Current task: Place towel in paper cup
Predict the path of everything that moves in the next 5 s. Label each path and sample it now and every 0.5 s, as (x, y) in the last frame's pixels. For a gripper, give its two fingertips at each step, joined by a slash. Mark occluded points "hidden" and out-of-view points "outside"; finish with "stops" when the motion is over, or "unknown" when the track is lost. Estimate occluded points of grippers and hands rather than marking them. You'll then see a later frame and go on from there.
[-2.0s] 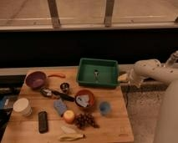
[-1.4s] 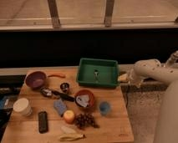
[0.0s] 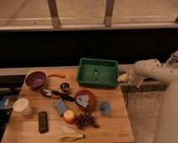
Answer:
robot's right gripper: (118, 81)/(135, 85) (114, 79)/(131, 82) (103, 76)/(120, 77) (87, 84)/(105, 82) (85, 85)/(103, 82) (78, 89)/(94, 83) (68, 94)/(83, 87) (69, 94)/(85, 87) (72, 96)/(88, 90) (72, 98)/(84, 93) (76, 98)/(83, 95)

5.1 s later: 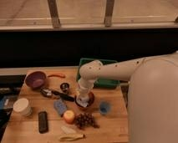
light blue-grey towel: (83, 100) (83, 100) (83, 100) (83, 101) (82, 99) (83, 95) (80, 88) (70, 84) (62, 83) (53, 83) (43, 86)
robot's right gripper: (76, 98)/(83, 95) (75, 100)/(85, 96) (75, 102)/(87, 99) (79, 103)/(85, 102) (81, 100)/(82, 100) (81, 94)/(82, 93) (80, 86)/(81, 85) (70, 81)/(71, 81) (53, 80)/(53, 80) (49, 81)/(50, 80) (42, 85)/(43, 84)

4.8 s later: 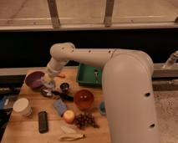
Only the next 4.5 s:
light blue-grey towel: (48, 83) (35, 89) (27, 91) (24, 96) (22, 102) (22, 104) (21, 105) (21, 105) (22, 103) (26, 98)
robot's right gripper: (47, 82)/(48, 82) (34, 89)/(35, 88) (26, 92)/(26, 91) (23, 96)/(23, 95) (20, 102)/(21, 101) (19, 104)/(19, 103) (20, 104)/(21, 103) (17, 110)/(23, 98) (16, 112)/(24, 97) (16, 111)/(24, 96)

